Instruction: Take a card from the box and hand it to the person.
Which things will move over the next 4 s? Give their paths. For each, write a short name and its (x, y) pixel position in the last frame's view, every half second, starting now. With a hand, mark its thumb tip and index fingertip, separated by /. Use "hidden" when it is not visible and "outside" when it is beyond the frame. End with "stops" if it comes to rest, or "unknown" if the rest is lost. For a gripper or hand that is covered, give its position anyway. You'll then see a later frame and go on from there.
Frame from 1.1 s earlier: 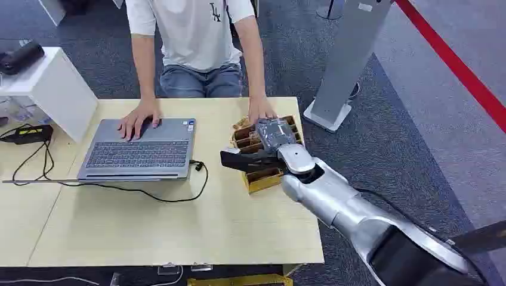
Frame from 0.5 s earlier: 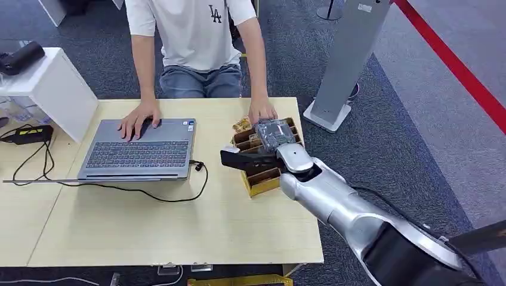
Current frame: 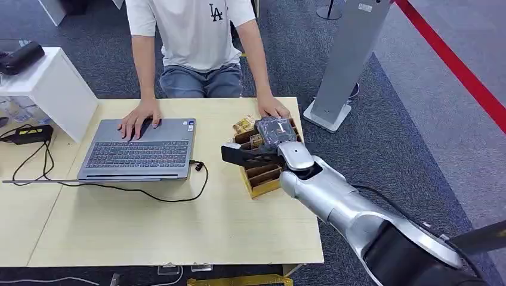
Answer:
small tan card: (259, 140) (259, 140) (259, 140) (259, 140) (259, 140) (260, 141) hidden hidden (259, 113)
robot hand: (264, 147)/(262, 137) (263, 146)/(260, 135) (264, 148)/(260, 137) (267, 150)/(263, 140) (267, 150)/(263, 140) (267, 150)/(264, 142) (266, 151)/(264, 145) (266, 144)/(264, 138) (265, 118)/(263, 111)
human hand on the right: (263, 119)/(277, 122) (263, 119)/(277, 122) (265, 119)/(277, 122) (266, 120)/(277, 122) (266, 120)/(277, 122) (267, 121)/(277, 122) (268, 122)/(278, 123) (266, 118)/(276, 119) (260, 98)/(269, 100)

